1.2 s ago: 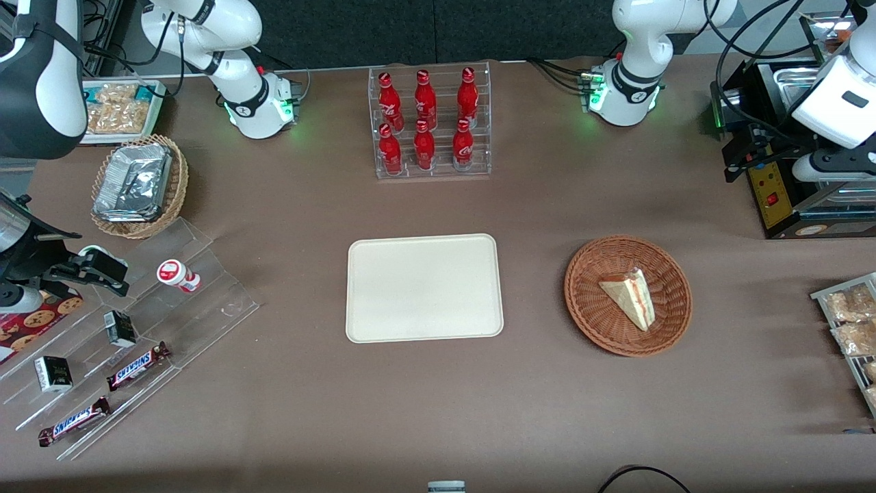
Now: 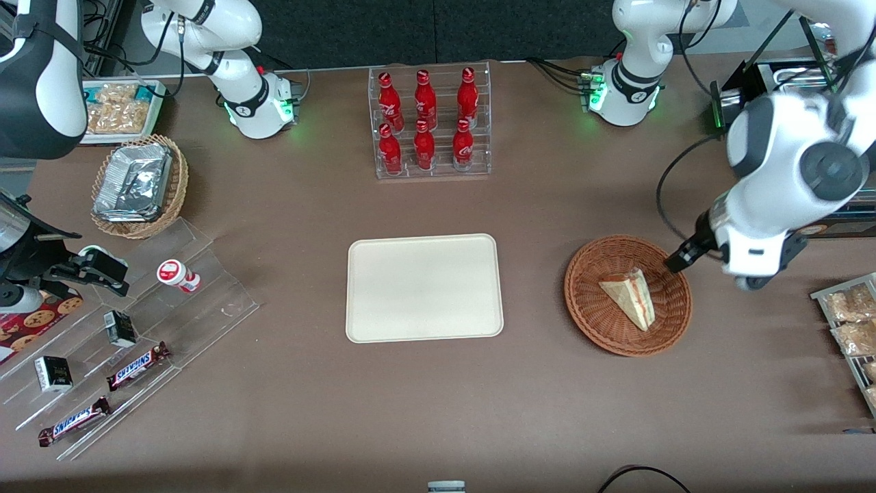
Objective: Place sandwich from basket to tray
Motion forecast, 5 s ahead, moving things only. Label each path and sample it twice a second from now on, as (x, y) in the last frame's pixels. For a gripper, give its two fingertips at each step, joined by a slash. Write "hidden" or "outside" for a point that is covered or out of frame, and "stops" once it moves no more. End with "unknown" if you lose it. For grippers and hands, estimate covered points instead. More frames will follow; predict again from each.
triangular sandwich: (631, 297) (631, 297) (632, 299) (634, 300) (625, 298) (574, 284) (501, 281) (469, 282) (437, 283) (428, 287) (428, 289)
right gripper: (731, 278)/(751, 262) (688, 306)/(704, 287) (672, 306)/(686, 290) (658, 306)/(669, 292) (636, 303)/(647, 291) (582, 293)/(595, 285) (496, 288)/(513, 286) (462, 292)/(481, 290) (429, 296)/(448, 295) (420, 301)/(440, 299) (418, 303)/(442, 301)

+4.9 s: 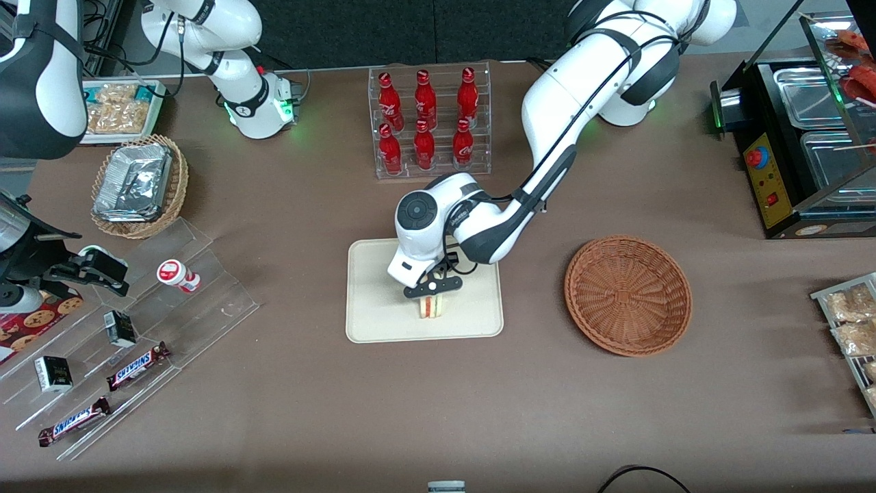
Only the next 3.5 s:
right gripper: (419, 303)/(441, 301) (416, 305)/(445, 301) (480, 312)/(510, 306) (575, 297)/(606, 292) (666, 270)/(697, 268) (733, 237)/(765, 236) (771, 206)/(804, 205) (782, 188)/(815, 187)

